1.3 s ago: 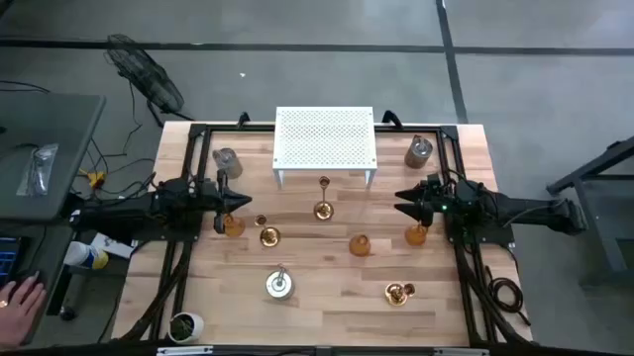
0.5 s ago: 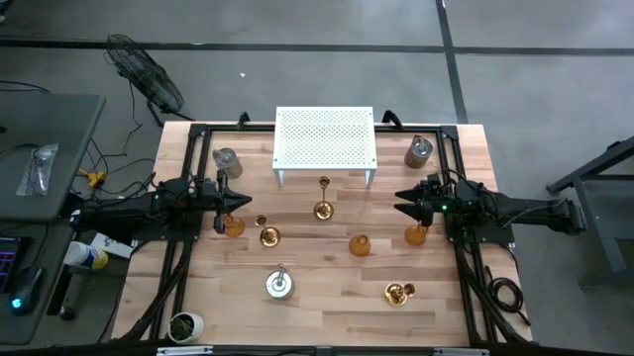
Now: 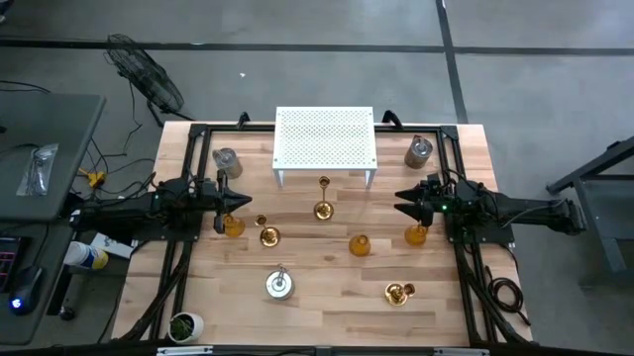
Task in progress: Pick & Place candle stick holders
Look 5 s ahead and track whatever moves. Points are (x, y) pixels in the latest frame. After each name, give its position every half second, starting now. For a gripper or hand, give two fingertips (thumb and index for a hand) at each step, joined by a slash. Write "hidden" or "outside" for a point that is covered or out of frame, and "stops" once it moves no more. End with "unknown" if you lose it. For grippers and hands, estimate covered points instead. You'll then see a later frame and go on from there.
robot's right gripper: (394, 205)/(394, 194) (394, 205)/(394, 194) (394, 205)/(394, 194) (394, 205)/(394, 194) (394, 205)/(394, 194) (394, 204)/(394, 193) (395, 191)/(400, 179) (388, 171)/(399, 161) (384, 151)/(400, 149) (395, 147)/(415, 145) (392, 150)/(412, 147)

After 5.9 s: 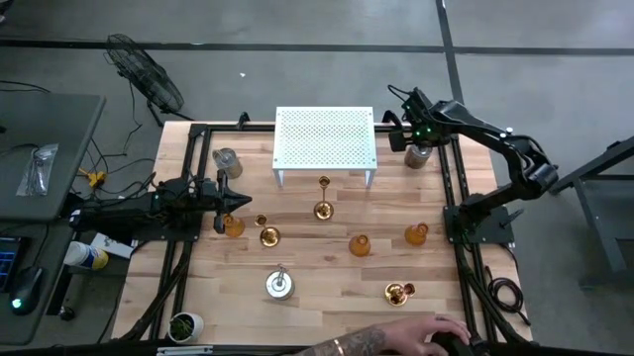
hand on the left: (447, 353)/(469, 343) (442, 351)/(463, 338) (433, 344)/(453, 331) (428, 342)/(445, 327) (428, 342)/(444, 327) (425, 343)/(441, 328) (422, 344)/(438, 329) (421, 344)/(437, 329) (421, 344)/(437, 329) (421, 346)/(437, 332) (422, 349)/(438, 334)
robot's right gripper: (397, 148)/(417, 146) (396, 150)/(417, 148) (397, 152)/(418, 150) (402, 155)/(418, 152) (407, 155)/(417, 153) (409, 154)/(418, 151) (412, 153)/(419, 150) stops

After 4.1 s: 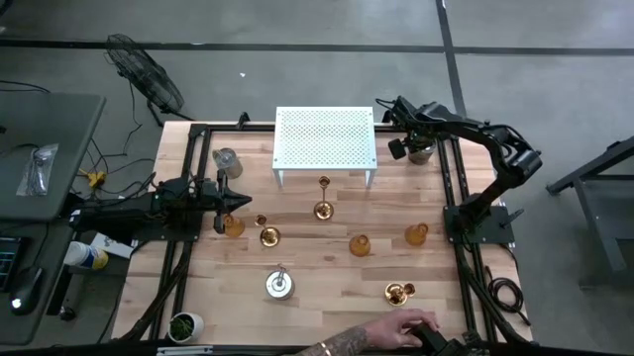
silver cylindrical candle holder: (422, 150) (422, 152) (421, 153) (422, 153) (422, 139) (409, 115) (381, 104) (359, 109) (356, 115) stops
hand on the left: (421, 344)/(437, 329) (421, 347)/(438, 332) (422, 350)/(438, 335) (423, 353)/(440, 338) (426, 354)/(446, 344) (418, 354)/(440, 350) (395, 354)/(416, 351) (377, 354)/(395, 354) (371, 354)/(387, 354) (368, 354)/(385, 353) (365, 354)/(383, 351)
hand on the right: outside outside outside outside outside outside (432, 354)/(438, 343) (410, 354)/(414, 339) (406, 353)/(407, 337) stops
robot's right gripper: (413, 153)/(413, 153) (414, 153)/(414, 153) (415, 153)/(415, 153) (417, 153)/(417, 153) (418, 139)/(418, 139) (405, 117)/(405, 117) (376, 109)/(376, 109) (361, 112)/(361, 112) stops

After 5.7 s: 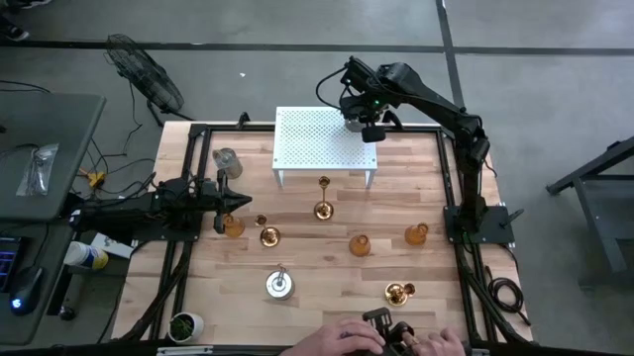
hand on the left: (365, 354)/(381, 351) (365, 354)/(382, 352) (368, 354)/(387, 352) (372, 354)/(391, 352) (384, 354)/(403, 354) (394, 354)/(411, 354) outside outside outside outside outside
robot's right gripper: (361, 118)/(361, 118) (360, 117)/(360, 117) (361, 118)/(360, 111) (362, 119)/(362, 108) (365, 128)/(367, 118) (364, 137)/(365, 127) (367, 156)/(368, 145) (391, 180)/(394, 171) (398, 200)/(399, 191) (398, 209)/(397, 199) (401, 211)/(400, 201)

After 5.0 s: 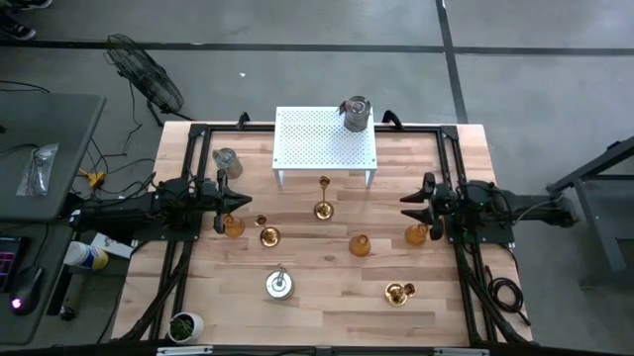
robot's left gripper: (252, 200)/(252, 200) (252, 200)/(252, 200) (252, 200)/(252, 200) (252, 200)/(252, 200) (252, 200)/(252, 200) (252, 200)/(252, 200) (249, 201)/(249, 202) (237, 202)/(237, 202) (241, 195)/(239, 204) (255, 207)/(245, 225) (270, 222)/(254, 247)

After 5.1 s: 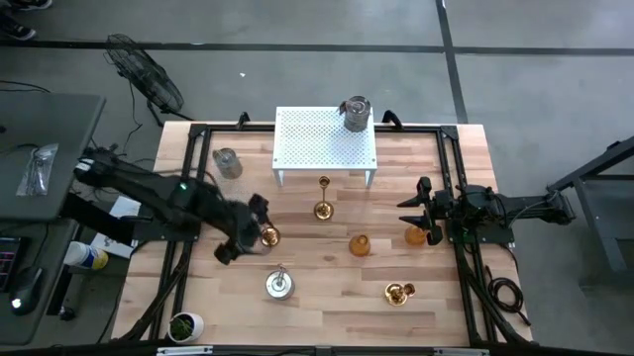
robot's left gripper: (273, 227)/(256, 253) (283, 252)/(264, 276) (282, 265)/(264, 290) (285, 269)/(265, 292) (288, 273)/(267, 294) (290, 270)/(268, 289) (293, 274)/(269, 286) (294, 274)/(269, 285) (293, 276)/(268, 287) stops

